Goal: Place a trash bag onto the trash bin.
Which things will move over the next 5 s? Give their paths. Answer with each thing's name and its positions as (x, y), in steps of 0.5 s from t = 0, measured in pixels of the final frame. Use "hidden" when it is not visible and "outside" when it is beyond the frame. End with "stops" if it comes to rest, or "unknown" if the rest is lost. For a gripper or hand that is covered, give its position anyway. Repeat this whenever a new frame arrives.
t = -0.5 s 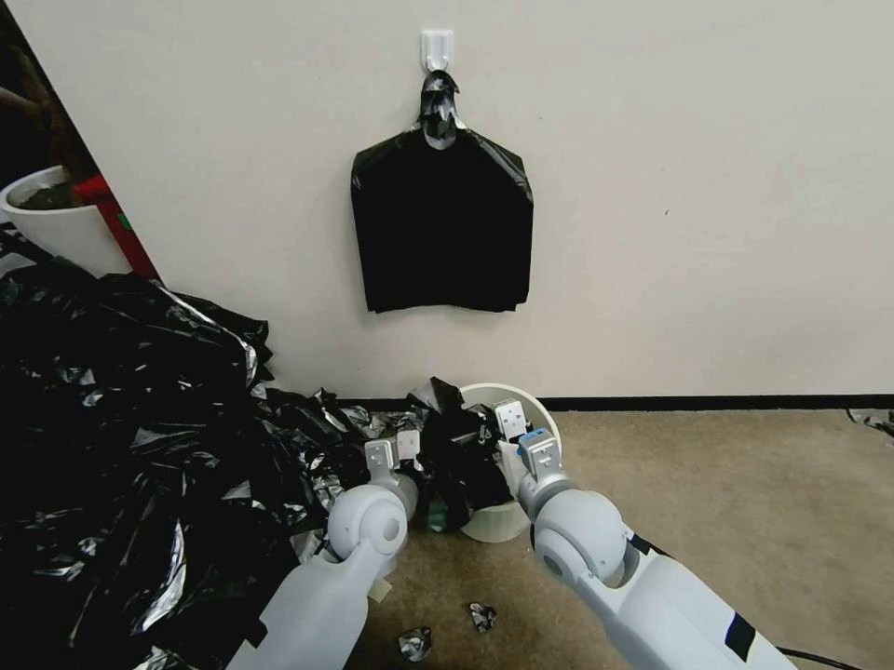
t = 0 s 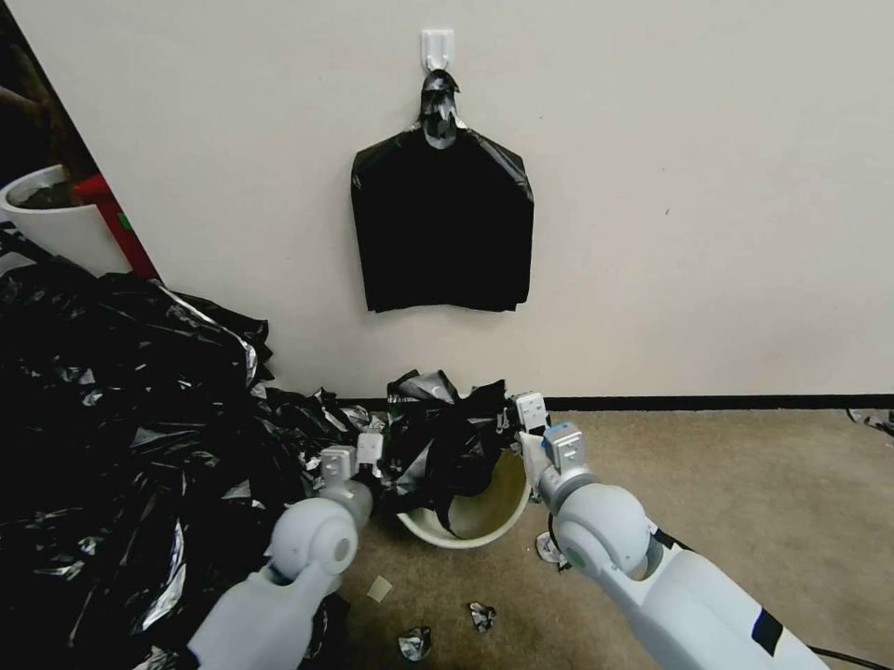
black trash bag: (444, 444) (440, 431) (435, 418) (431, 408) (428, 413) (426, 416) (424, 414) (423, 415) (427, 422) (444, 412) (426, 412)
white trash bin: (462, 472) (450, 453) (438, 435) (428, 420) (425, 420) (423, 420) (421, 417) (421, 415) (429, 417) (443, 420) (426, 413)
robot's left gripper: (400, 460) (381, 425) (374, 396) (366, 395) (364, 396) (360, 398) (353, 391) (350, 393) (363, 404) (370, 412) (358, 402)
robot's right gripper: (499, 401) (529, 407) (494, 491) (498, 482) (500, 501) (444, 508) (454, 485) (445, 500) (404, 533) (464, 491) (459, 542)

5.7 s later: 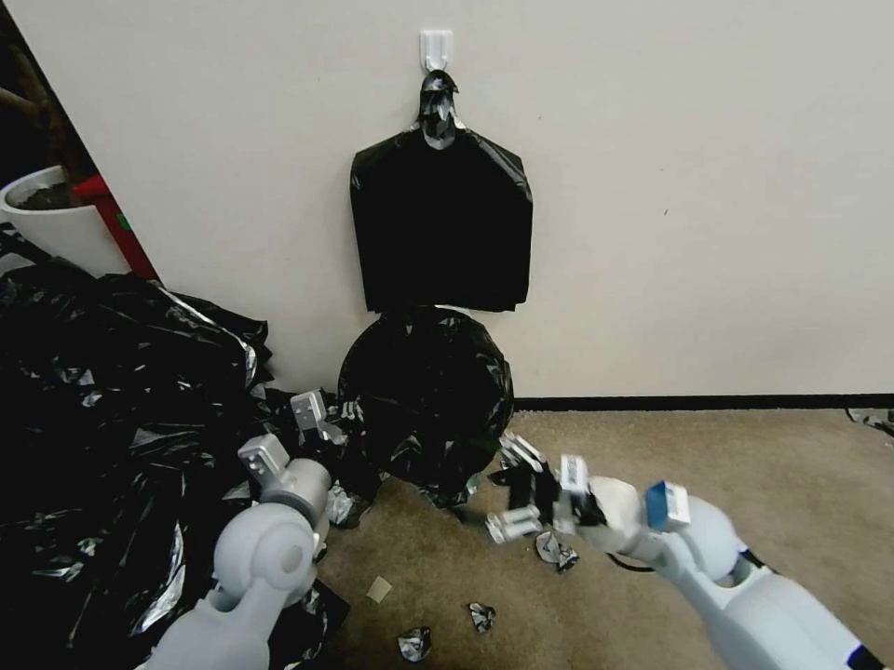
black trash bag: (425, 403) (440, 409) (444, 420) (450, 427) (456, 431) (457, 433) (458, 435) (444, 456) (439, 503) (442, 516) (443, 513)
white trash bin: (425, 408) (440, 417) (443, 428) (450, 434) (455, 435) (455, 435) (455, 435) (442, 454) (439, 488) (442, 502) (443, 502)
robot's left gripper: (358, 395) (371, 410) (374, 416) (378, 419) (386, 424) (389, 428) (389, 428) (366, 433) (372, 477) (381, 492) (347, 447)
robot's right gripper: (460, 467) (427, 411) (437, 426) (447, 419) (453, 420) (465, 420) (466, 421) (404, 460) (429, 399) (427, 412) (485, 380)

